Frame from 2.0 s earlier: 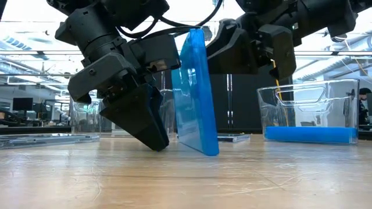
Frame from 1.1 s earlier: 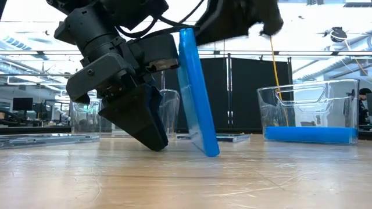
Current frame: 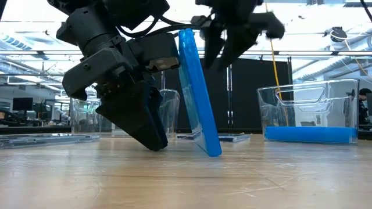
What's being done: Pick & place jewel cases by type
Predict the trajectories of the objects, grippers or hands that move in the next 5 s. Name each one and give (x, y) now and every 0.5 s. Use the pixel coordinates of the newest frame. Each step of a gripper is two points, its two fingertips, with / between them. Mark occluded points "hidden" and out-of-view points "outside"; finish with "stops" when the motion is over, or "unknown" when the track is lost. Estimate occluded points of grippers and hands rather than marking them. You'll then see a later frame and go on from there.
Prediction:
translucent blue disc case: (198, 95) (198, 95) (198, 95) (236, 128) (259, 148) (259, 148) (259, 148) (259, 148) (254, 148) (232, 147) (218, 135)
robot's left gripper: (164, 149)/(158, 152) (165, 149)/(159, 152) (165, 149)/(159, 152) (165, 149)/(158, 152) (150, 158)/(141, 159) (142, 162)/(138, 161) (151, 155)/(140, 162) (153, 155)/(149, 157) (157, 152)/(154, 145) (166, 146)/(168, 144) (161, 146)/(163, 147)
robot's right gripper: (217, 77)/(206, 74) (201, 79)/(190, 71) (188, 70)/(176, 60) (188, 77)/(176, 67) (211, 53)/(203, 59) (282, 142)/(277, 141) (294, 119)/(288, 122) (297, 149)/(282, 143) (307, 165)/(290, 158) (272, 157)/(257, 151) (256, 137)/(242, 132)

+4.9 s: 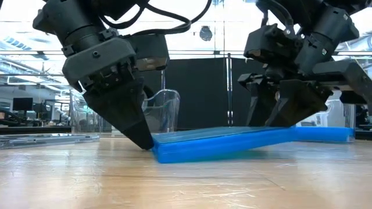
translucent blue disc case: (220, 140) (210, 115) (202, 94) (202, 95) (202, 95) (202, 95) (202, 95) (199, 95) (210, 91) (247, 53) (263, 36)
robot's left gripper: (161, 146)/(163, 147) (159, 147)/(160, 149) (164, 145)/(167, 147) (162, 146)/(165, 148) (162, 147)/(164, 148) (162, 147)/(164, 149) (162, 147)/(163, 149) (161, 147)/(163, 149) (165, 143)/(165, 147) (168, 140)/(168, 143) (170, 138)/(170, 142)
robot's right gripper: (256, 139)/(242, 134) (249, 104)/(235, 102) (233, 68)/(220, 70) (227, 64)/(216, 64) (221, 43)/(210, 44) (217, 47)/(208, 46) (220, 53)/(210, 54) (218, 89)/(207, 87) (229, 80)/(228, 80) (268, 54)/(267, 54) (287, 17)/(287, 18)

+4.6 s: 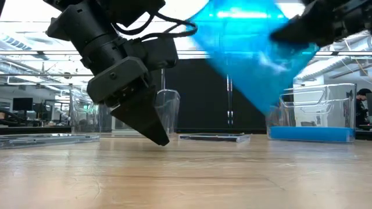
translucent blue disc case: (254, 45) (266, 34) (277, 23) (303, 8) (251, 45) (263, 37) (272, 30) (292, 20) (316, 11) (319, 9) (314, 10)
robot's left gripper: (168, 139)/(168, 143) (173, 136)/(174, 139) (193, 120)/(197, 119) (199, 110)/(204, 107) (181, 42)/(185, 33) (169, 51)/(172, 46) (158, 53)/(161, 50) (127, 58)/(128, 48) (124, 57)/(124, 47) stops
robot's right gripper: (270, 37)/(270, 37) (289, 16)/(288, 17) (284, 23)/(283, 24) outside (265, 50)/(264, 51) (279, 43)/(278, 43) (291, 42)/(290, 42) (302, 34)/(301, 35) (333, 16)/(331, 17) (337, 12)/(335, 13) (328, 16)/(327, 17)

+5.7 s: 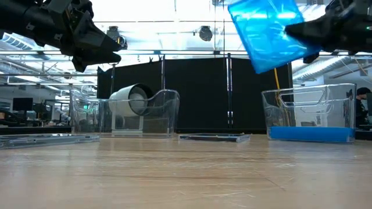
translucent blue disc case: (273, 29) (266, 46) (295, 29) (324, 11) (312, 1) (255, 7) (269, 23) (302, 39) (324, 54) (327, 63) (314, 66)
robot's right gripper: (287, 45)/(287, 45) (277, 58)/(277, 58) outside outside (309, 14)/(308, 15) (264, 23)/(264, 23) (273, 19)/(273, 19) (311, 26)/(311, 26) (331, 50)/(331, 50) (334, 59)/(335, 59) (313, 47)/(313, 48)

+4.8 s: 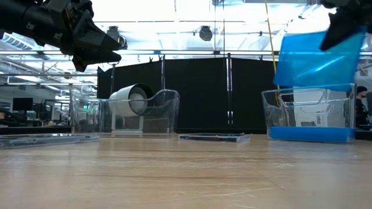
translucent blue disc case: (319, 60) (308, 74) (302, 67) (290, 73) (288, 85) (277, 97) (282, 111) (282, 117) (283, 124) stops
clear plastic bin: (309, 113) (306, 113) (296, 113) (294, 113) (288, 113) stops
translucent blue disc case: (312, 134) (309, 134) (295, 134) (291, 134) (285, 135) stops
clear CD jewel case with black tray: (214, 137) (214, 137) (208, 137) stops
robot's right gripper: (323, 53)/(323, 53) (311, 66)/(311, 66) (307, 55)/(307, 56) (294, 62)/(294, 63) (292, 76)/(294, 80) (275, 58)/(282, 67) (265, 47)/(270, 51) (270, 62)/(269, 64) (260, 51)/(259, 52) (251, 50)/(251, 50) (212, 43)/(212, 43)

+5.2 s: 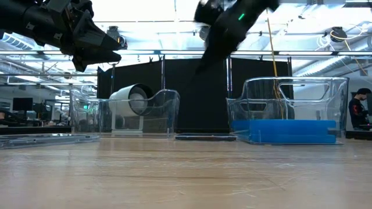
clear CD jewel case with black tray: (206, 137) (206, 137) (210, 138) (214, 139) (221, 142) (243, 150) (273, 155) stops
robot's left gripper: (124, 57)/(124, 46) (124, 57)/(124, 46) (124, 57)/(124, 46) (124, 57)/(124, 46) (124, 57)/(124, 46) (124, 57)/(124, 46) (124, 57)/(124, 46) (124, 56)/(124, 45) (125, 60)/(126, 51) (120, 66)/(112, 59) (140, 114)/(139, 114)
robot's right gripper: (196, 76)/(196, 76) (193, 135)/(193, 135) (202, 141)/(202, 141) (215, 137)/(215, 137) (194, 136)/(194, 136) (226, 159)/(226, 159) (247, 57)/(247, 57) (293, 70)/(293, 70) (328, 83)/(328, 83) (328, 76)/(328, 76) (323, 57)/(323, 57)

